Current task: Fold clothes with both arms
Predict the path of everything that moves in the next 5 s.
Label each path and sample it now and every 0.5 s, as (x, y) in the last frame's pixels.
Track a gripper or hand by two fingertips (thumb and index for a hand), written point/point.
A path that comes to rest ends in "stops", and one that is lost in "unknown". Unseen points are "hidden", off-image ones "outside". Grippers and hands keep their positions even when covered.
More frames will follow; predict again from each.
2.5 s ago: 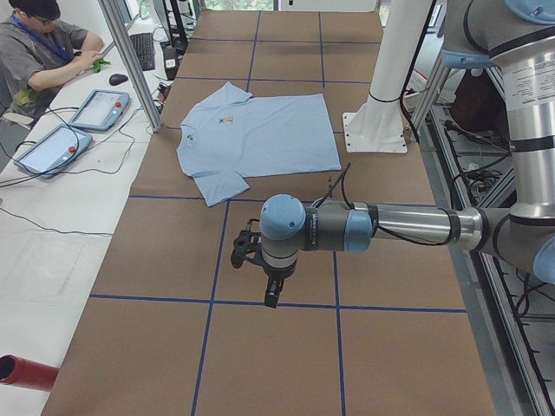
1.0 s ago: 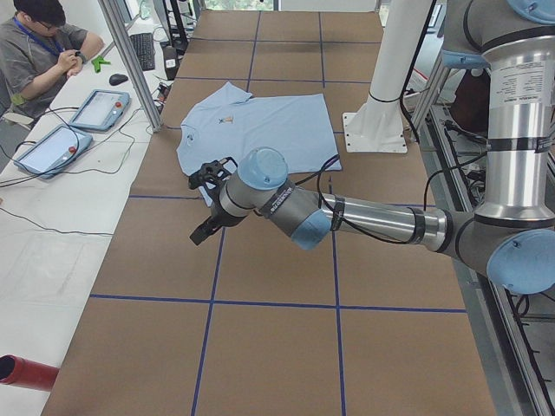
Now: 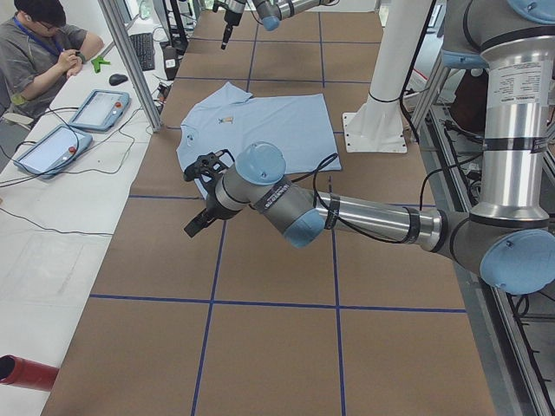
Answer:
robot's left gripper: (192, 232)/(217, 212) (192, 232)/(217, 213) (192, 233)/(217, 213) (193, 233)/(218, 214) (193, 233)/(218, 213) (193, 232)/(218, 213) (193, 233)/(218, 214) (193, 233)/(218, 214) (192, 232)/(217, 213) (193, 215)/(216, 196) (195, 195)/(207, 176)
robot's right gripper: (223, 52)/(224, 47) (224, 79)/(226, 74) (227, 86)/(229, 80) (227, 87)/(229, 82) (228, 86)/(228, 85) (225, 84)/(225, 84) (225, 90)/(225, 90) (229, 104)/(229, 104) (229, 110)/(230, 105) (217, 96)/(221, 86) (210, 66)/(211, 57)

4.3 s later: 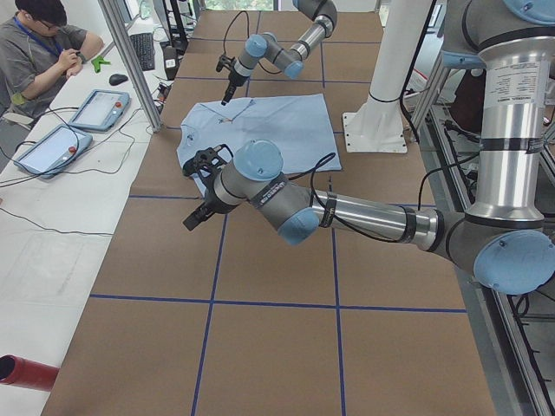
robot's left gripper: (191, 225)/(215, 206) (194, 203)/(211, 183) (200, 188)/(206, 175) (202, 196)/(205, 185) (205, 204)/(207, 193) (206, 206)/(209, 196) (207, 202)/(208, 198) (208, 185)/(208, 185) (219, 152)/(219, 152) (220, 150)/(220, 150) (223, 149)/(224, 139)
robot's right gripper: (223, 106)/(226, 96) (211, 81)/(213, 71) (212, 54)/(212, 45) (213, 49)/(213, 41) (213, 49)/(213, 41) (214, 49)/(213, 41) (214, 49)/(213, 41) (214, 49)/(214, 41) (214, 50)/(214, 42) (215, 51)/(214, 43) (222, 60)/(222, 52)

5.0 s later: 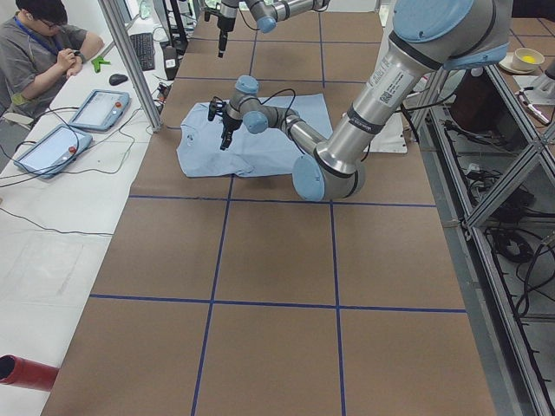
hand on the left: (72, 50)/(76, 56) (72, 51)/(77, 57) (73, 51)/(77, 57) (76, 51)/(81, 57) (80, 51)/(87, 57) stops
robot's left gripper: (222, 150)/(223, 140) (245, 143)/(248, 126) (284, 145)/(286, 127) (327, 158)/(324, 142) (339, 171)/(335, 158) (338, 171)/(335, 161) (338, 168)/(336, 163) (337, 163)/(337, 163) (334, 159)/(334, 158) (330, 156)/(330, 156) (330, 155)/(330, 155)
robot's right gripper: (220, 59)/(221, 51) (252, 69)/(254, 63) (294, 74)/(298, 69) (307, 81)/(311, 77) (307, 81)/(312, 77) (307, 81)/(311, 77) (307, 81)/(311, 77) (308, 82)/(312, 79) (313, 85)/(317, 81) (317, 90)/(320, 86) (317, 98)/(320, 93)

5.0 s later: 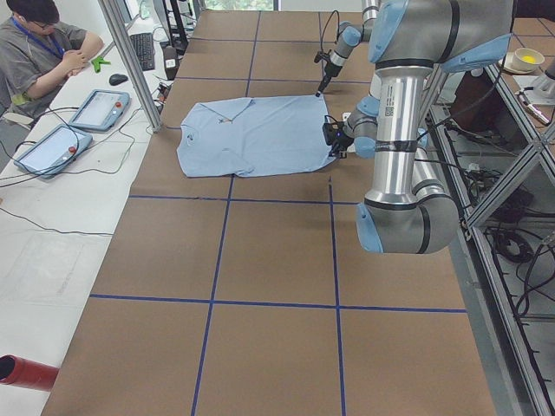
light blue T-shirt: (257, 137) (257, 137) (257, 137) (257, 136) (260, 133) (268, 126) (273, 121) (262, 124) (252, 127) (248, 129) (247, 131)
robot's left gripper: (330, 155)/(330, 155) (330, 155)/(330, 155) (330, 156)/(330, 155) (330, 155)/(330, 155) (331, 152)/(330, 152) (340, 128)/(340, 127) (340, 105)/(340, 104) (288, 106)/(288, 105) (248, 118)/(248, 118) (222, 139)/(222, 139) (215, 157)/(215, 157)
robot's right gripper: (317, 97)/(320, 93) (316, 98)/(319, 94) (317, 98)/(319, 96) (319, 99)/(320, 97) (320, 94)/(320, 94) (328, 69)/(328, 69) (318, 50)/(318, 50) (280, 45)/(281, 45) (250, 54)/(250, 53) (230, 73)/(230, 72) (225, 85)/(225, 85)

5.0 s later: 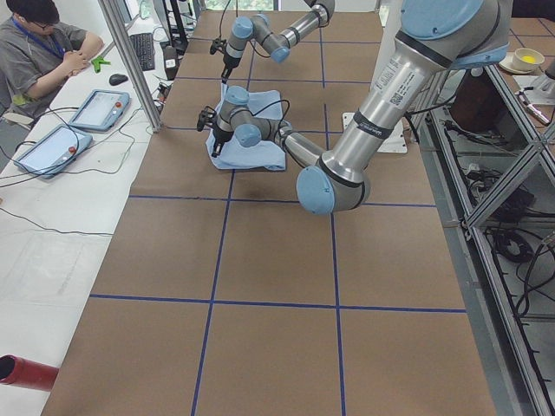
light blue T-shirt: (247, 131) (247, 131) (247, 131) (247, 131) (247, 131) (247, 131) (246, 133) (245, 135) (240, 139) (228, 146) (219, 151)
robot's left gripper: (214, 157)/(214, 156) (219, 160)/(219, 160) (221, 160)/(222, 158) (239, 163)/(245, 147) (269, 171)/(274, 154) (278, 170)/(279, 160) (281, 169)/(283, 161) (282, 165)/(282, 165) (244, 182)/(244, 182) (186, 188)/(186, 188) (173, 184)/(175, 181)

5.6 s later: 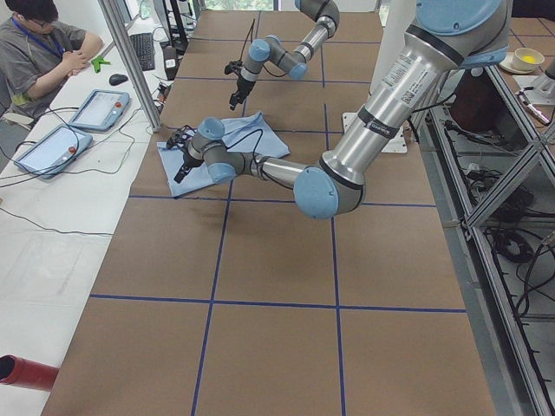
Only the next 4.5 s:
light blue T-shirt: (219, 153) (219, 153) (219, 153) (219, 153) (219, 153) (228, 148) (243, 141) (258, 134) stops
robot's right gripper: (232, 110)/(240, 104) (238, 118)/(244, 113) (240, 122)/(245, 116) (241, 122)/(245, 117) (243, 120)/(243, 120) (250, 115)/(250, 115) (283, 108)/(283, 108) (295, 110)/(296, 105) (306, 115)/(305, 104) (309, 117)/(305, 107)

